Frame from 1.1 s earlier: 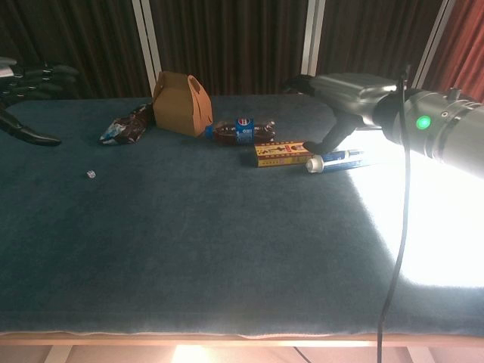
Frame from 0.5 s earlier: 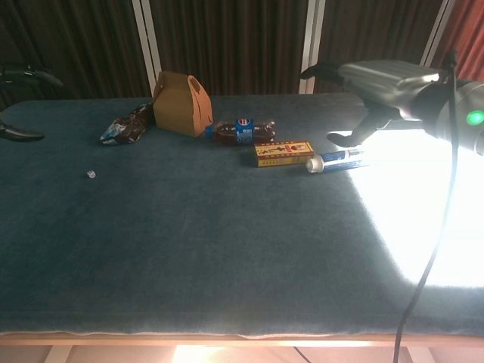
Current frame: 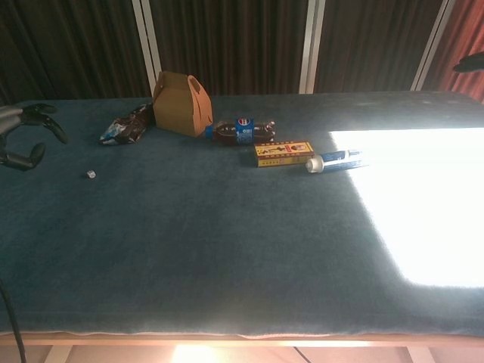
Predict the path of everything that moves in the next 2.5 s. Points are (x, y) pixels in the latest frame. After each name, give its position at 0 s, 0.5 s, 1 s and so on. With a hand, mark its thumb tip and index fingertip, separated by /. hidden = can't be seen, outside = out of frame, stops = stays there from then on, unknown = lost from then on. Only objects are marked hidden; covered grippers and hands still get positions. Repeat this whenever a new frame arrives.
left robot hand: (42, 145)/(66, 141) (64, 162)/(83, 160) (70, 171)/(87, 168) (77, 176)/(95, 171) (74, 179)/(92, 175) (77, 184)/(95, 176)
right robot hand: (482, 136)/(454, 69) (482, 165)/(446, 95) (482, 184)/(438, 111) (482, 186)/(440, 114) (482, 190)/(442, 117) (482, 191)/(448, 119)

